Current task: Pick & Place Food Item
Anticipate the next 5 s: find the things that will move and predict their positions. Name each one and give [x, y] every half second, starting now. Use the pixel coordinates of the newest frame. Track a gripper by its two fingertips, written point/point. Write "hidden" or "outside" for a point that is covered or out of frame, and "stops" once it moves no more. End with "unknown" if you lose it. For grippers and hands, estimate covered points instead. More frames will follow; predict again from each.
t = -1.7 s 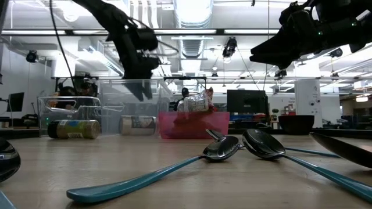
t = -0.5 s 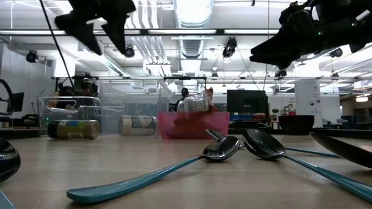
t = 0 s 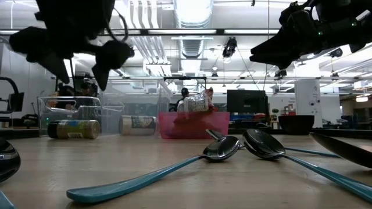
green spice jar with black lid: [74, 129] [74, 129] [74, 129] [74, 129] [74, 129] [74, 129] [82, 130] [104, 130] [108, 131] [104, 132] [109, 131]
robot's left gripper: [69, 83]/[104, 89] [54, 98]/[90, 99] [58, 110]/[89, 111] [58, 117]/[88, 117] [58, 133]/[90, 129] [64, 110]/[92, 110] [68, 120]/[95, 118] [76, 122]/[106, 115] [95, 103]/[121, 95] [123, 73]/[117, 72] [115, 108]/[95, 115]

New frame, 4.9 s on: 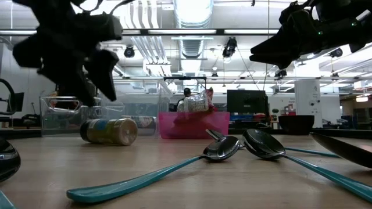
green spice jar with black lid: [109, 131] [112, 131] [116, 131] [120, 127] [125, 121] [141, 73] [148, 55] [144, 83] [142, 105] [139, 112] [142, 106]
robot's left gripper: [115, 101]/[94, 107] [120, 127]/[106, 134] [118, 130]/[109, 134] [117, 130]/[111, 133] [126, 120]/[122, 121] [150, 60]/[152, 58] [143, 49]/[150, 47] [138, 90]/[145, 89] [138, 106]/[145, 106] [134, 112]/[141, 112] [137, 105]/[145, 105]

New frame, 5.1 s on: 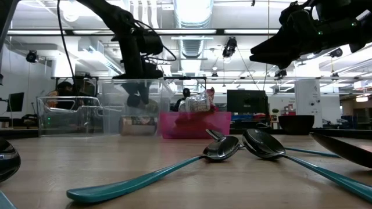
green spice jar with black lid: [142, 105] [145, 108] [146, 110] [146, 110] [144, 114] [143, 120] [142, 125] stops
robot's left gripper: [138, 103]/[145, 103] [146, 103]/[148, 104] [146, 110]/[149, 111] [145, 111]/[149, 112] [145, 111]/[150, 112] [145, 109]/[150, 110] [145, 107]/[150, 107] [142, 85]/[151, 82] [110, 61]/[126, 54] [33, 36]/[72, 32] outside

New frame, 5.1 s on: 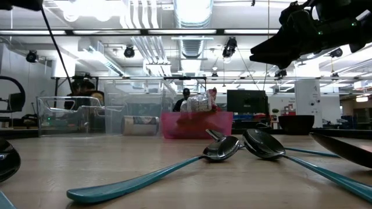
red spice tin: hidden hidden hidden hidden hidden hidden [28, 125] [74, 127] [93, 130] stops
robot's left gripper: outside outside outside outside outside outside outside/[50, 125] [66, 125]/[99, 124] [78, 119]/[111, 116] [73, 119]/[107, 116] [77, 119]/[110, 116]

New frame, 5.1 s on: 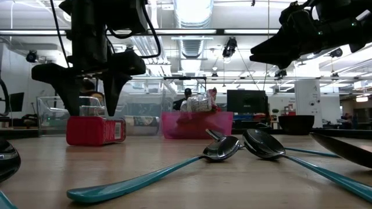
robot's left gripper: [77, 119]/[110, 116] [78, 119]/[111, 116] [79, 119]/[112, 116] [77, 119]/[112, 116] [75, 119]/[118, 114] [76, 119]/[118, 114] [81, 121]/[120, 117] [77, 134]/[116, 129] [80, 134]/[110, 131] stops

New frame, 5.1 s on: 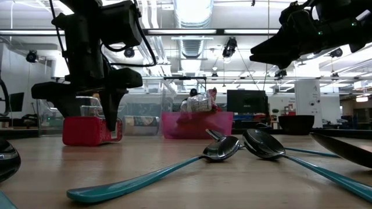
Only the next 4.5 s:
red spice tin: [92, 131] [92, 131] [92, 131] [92, 131] [101, 119] [117, 101] [133, 83] [146, 74] [147, 97] [148, 109]
robot's left gripper: [80, 134]/[109, 131] [81, 134]/[108, 131] [81, 134]/[108, 131] [81, 134]/[108, 131] [90, 123]/[118, 119] [131, 82]/[153, 75] [143, 54]/[161, 51] [140, 75]/[155, 72] [143, 102]/[158, 101] [141, 110]/[158, 109]

